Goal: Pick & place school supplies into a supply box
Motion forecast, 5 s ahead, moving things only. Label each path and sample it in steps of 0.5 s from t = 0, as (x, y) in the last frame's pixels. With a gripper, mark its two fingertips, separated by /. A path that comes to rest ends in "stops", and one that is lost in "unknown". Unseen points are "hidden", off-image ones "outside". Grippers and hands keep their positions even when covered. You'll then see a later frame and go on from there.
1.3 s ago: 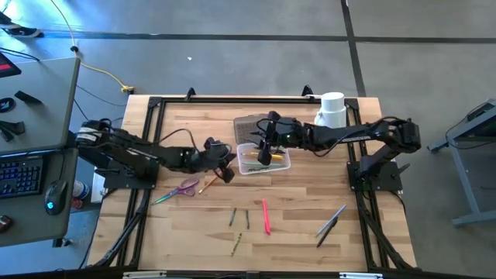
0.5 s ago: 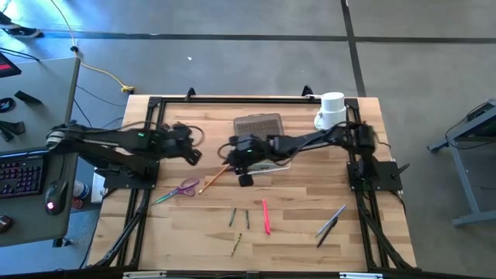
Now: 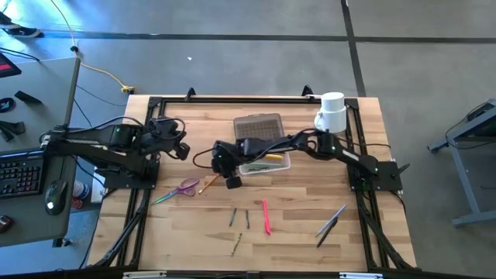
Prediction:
robot's left gripper: (184, 132)/(186, 133) (185, 133)/(186, 134) (185, 133)/(186, 134) (185, 133)/(186, 134) (185, 132)/(186, 133) (187, 140)/(188, 141) (183, 165)/(184, 166) (176, 171)/(177, 172) (176, 166)/(180, 170) (172, 164)/(177, 170) (180, 166)/(183, 169)
robot's right gripper: (221, 177)/(219, 172) (223, 173)/(223, 173) (237, 159)/(237, 159) (272, 149)/(272, 149) (274, 152)/(274, 152) (269, 155)/(269, 152) (266, 155)/(267, 150) (262, 157)/(262, 152) stops

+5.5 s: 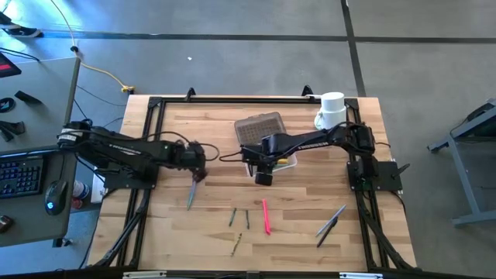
purple-handled scissors: (195, 181) (228, 160) (252, 152) (262, 152) (263, 157) (266, 159) stops
robot's left gripper: (199, 161)/(200, 161) (232, 138)/(233, 139) (266, 127)/(267, 128) (275, 135)/(275, 137) (276, 138)/(276, 141) (271, 134)/(272, 142) (251, 148)/(251, 152) (252, 155)/(252, 156) (249, 158)/(249, 160) (249, 159)/(249, 160) (245, 157)/(245, 157)
robot's right gripper: (263, 167)/(264, 163) (270, 171)/(271, 166) (275, 191)/(276, 186) (281, 197)/(282, 192) (286, 197)/(289, 192) stops

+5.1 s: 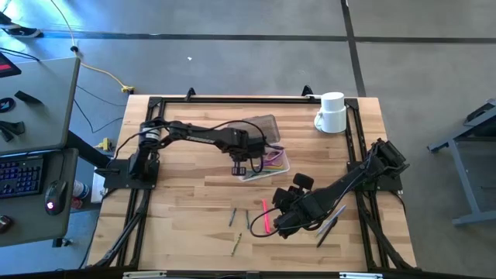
robot's left gripper: (243, 156)/(243, 156) (237, 154)/(237, 154) (240, 153)/(240, 155) (246, 150)/(245, 158) (248, 153)/(247, 158) (243, 147)/(242, 149) (252, 148)/(253, 151) (255, 148)/(255, 153) (250, 146)/(251, 154) (228, 140)/(229, 147) (219, 127)/(221, 134)
robot's right gripper: (284, 198)/(287, 193) (285, 198)/(287, 193) (284, 198)/(287, 193) (284, 198)/(286, 193) (284, 199)/(286, 193) (284, 199)/(286, 193) (284, 199)/(286, 194) (283, 199)/(285, 194) (283, 199)/(285, 194) (283, 199)/(285, 194) (292, 206)/(294, 201)

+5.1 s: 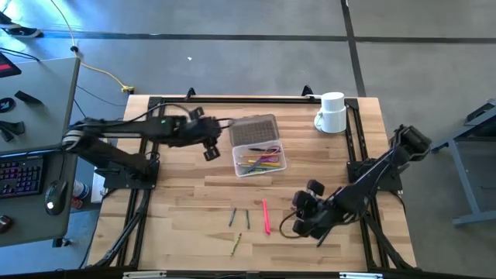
robot's right gripper: (292, 208)/(293, 204) (286, 222)/(285, 218) (302, 232)/(301, 229) (306, 227)/(305, 224) (318, 236)/(317, 233) (319, 234)/(318, 231) (319, 232)/(318, 229) (317, 225)/(315, 223) (310, 217)/(310, 215) (315, 206)/(315, 201) (322, 203)/(326, 200)

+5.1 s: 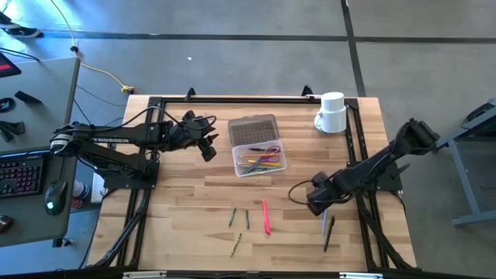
light blue pen: (325, 214) (325, 214) (328, 213) (331, 213) (315, 198) (274, 168) (262, 166) hidden hidden (268, 167) (268, 167)
black pen: (329, 233) (329, 233) (338, 230) (348, 227) (354, 225) stops
robot's right gripper: (323, 201)/(327, 197) (326, 196)/(331, 193) (325, 198)/(330, 195) (321, 198)/(323, 197) (308, 191)/(308, 191) (269, 166)/(269, 166) (253, 160)/(252, 160) (260, 164)/(260, 162) (263, 175)/(261, 169) (305, 211)/(308, 205) (338, 216)/(343, 212)

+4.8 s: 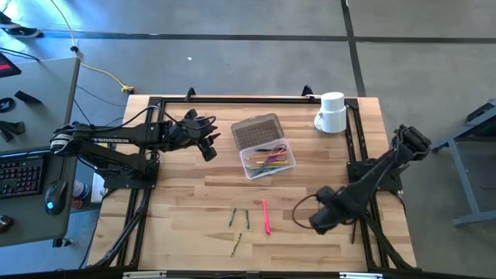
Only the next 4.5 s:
black pen: (354, 226) (354, 226) (354, 226) (354, 226) (344, 222) (329, 217) stops
robot's right gripper: (330, 218)/(336, 214) (346, 224)/(351, 221) (355, 222)/(359, 217) (357, 222)/(361, 217) (339, 218)/(343, 213) (320, 211)/(323, 206) (319, 209)/(323, 204) (320, 211)/(324, 206) (320, 212)/(324, 207) (316, 208)/(318, 205)

